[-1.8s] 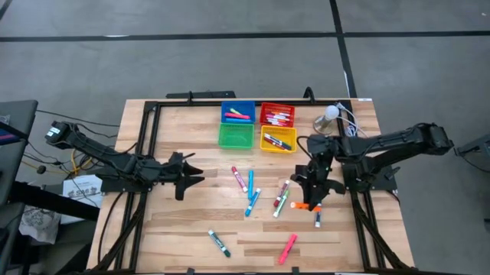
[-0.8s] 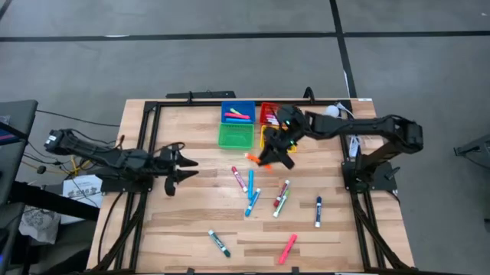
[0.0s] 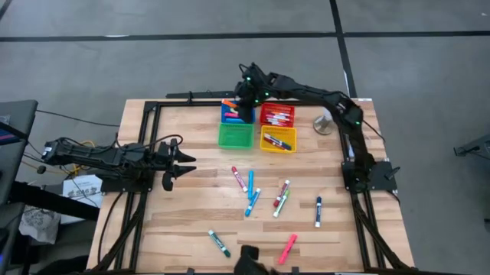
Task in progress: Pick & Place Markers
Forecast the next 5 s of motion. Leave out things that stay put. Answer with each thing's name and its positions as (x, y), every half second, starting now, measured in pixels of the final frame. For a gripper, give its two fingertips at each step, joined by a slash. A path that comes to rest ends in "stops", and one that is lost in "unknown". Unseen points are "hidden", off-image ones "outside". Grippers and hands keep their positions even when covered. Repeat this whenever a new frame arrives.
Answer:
robot's right gripper: (235, 110)/(236, 108) (235, 109)/(236, 108) (238, 110)/(239, 109) (238, 111)/(239, 109) (238, 113)/(239, 108) (237, 115)/(239, 110) (238, 113)/(239, 107) (258, 135)/(257, 128) (286, 168)/(285, 161) (310, 197)/(308, 190) (313, 212)/(309, 205)

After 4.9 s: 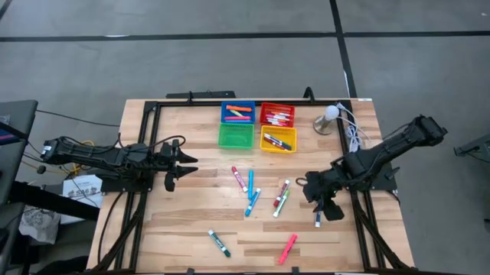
pink highlighter: (288, 249) (288, 249) (288, 249) (288, 249) (288, 249) (288, 249) (288, 247) (286, 245) (284, 249) (278, 254) (268, 243)
robot's right gripper: (314, 211)/(311, 204) (303, 228)/(298, 221) (304, 244)/(297, 237) (291, 252)/(284, 242) (291, 253)/(283, 242) (292, 252)/(285, 242) (288, 250)/(283, 239) (286, 244)/(284, 241) (284, 252)/(283, 250) (283, 259)/(282, 257) (280, 257)/(279, 256)

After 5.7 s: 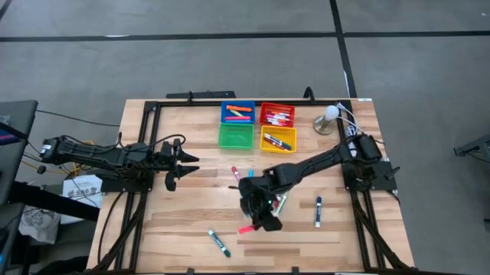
pink highlighter: (253, 227) (249, 181) (244, 136) (239, 100) (234, 102) (233, 105) (235, 109) (237, 114) stops
robot's right gripper: (256, 230)/(256, 228) (248, 191)/(248, 190) (241, 140)/(240, 138) (242, 102)/(242, 100) (231, 103)/(231, 101) (234, 111)/(234, 110) (236, 112)/(236, 110) (236, 117)/(237, 113) (239, 112)/(239, 107) (262, 133)/(257, 129) (273, 168)/(267, 163)

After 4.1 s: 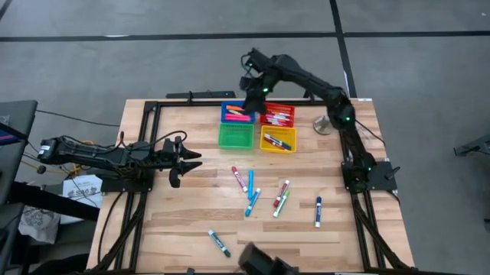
robot's right gripper: (242, 114)/(242, 110) (265, 141)/(259, 136) (276, 177)/(270, 172) (262, 193)/(259, 188) (248, 175)/(250, 170) (245, 176)/(250, 172) (246, 181)/(254, 176) (246, 179)/(254, 175) (246, 174)/(254, 171) (245, 177)/(254, 174) (244, 185)/(253, 182)

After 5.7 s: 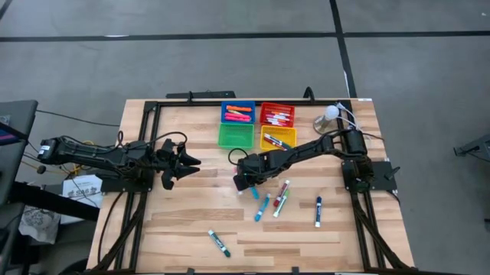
blue highlighter: (251, 185) (250, 183) (247, 175) (245, 178) (241, 174) (232, 160) (227, 150) (227, 154) (228, 159) stops
light green dry-erase marker: (281, 203) (285, 205) (289, 207) stops
robot's left gripper: (202, 163)/(200, 169) (202, 163)/(200, 169) (202, 163)/(200, 169) (202, 163)/(200, 169) (202, 163)/(200, 169) (200, 153)/(198, 159) (208, 151)/(206, 156) (226, 148)/(223, 157) (230, 146)/(228, 155) (230, 144)/(228, 152) (229, 147)/(228, 149)
robot's right gripper: (251, 183)/(253, 182) (250, 177)/(252, 176) (245, 173)/(246, 172) (241, 174)/(241, 172) (239, 178)/(239, 176) (227, 156)/(227, 154) (224, 146)/(224, 144) (224, 151)/(225, 150) (225, 157)/(226, 156) stops

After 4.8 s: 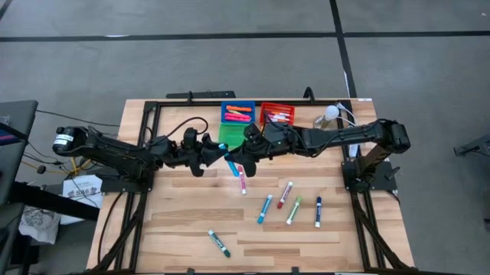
blue highlighter: (229, 160) (230, 159) (230, 156) (230, 152) (229, 134) (234, 112) (237, 111) stops
robot's left gripper: (230, 146)/(228, 150) (230, 147)/(229, 149) (230, 145)/(229, 147) (231, 142)/(231, 144) (232, 125)/(233, 128) (240, 103)/(241, 106) (245, 100)/(246, 103) (244, 106)/(245, 109) (242, 108)/(243, 113) (243, 103)/(245, 111) (240, 92)/(244, 100)
robot's right gripper: (226, 159)/(226, 157) (227, 161)/(228, 158) (237, 164)/(239, 157) (249, 162)/(251, 153) (266, 148)/(269, 138) (278, 150)/(280, 142) (282, 145)/(284, 138) stops

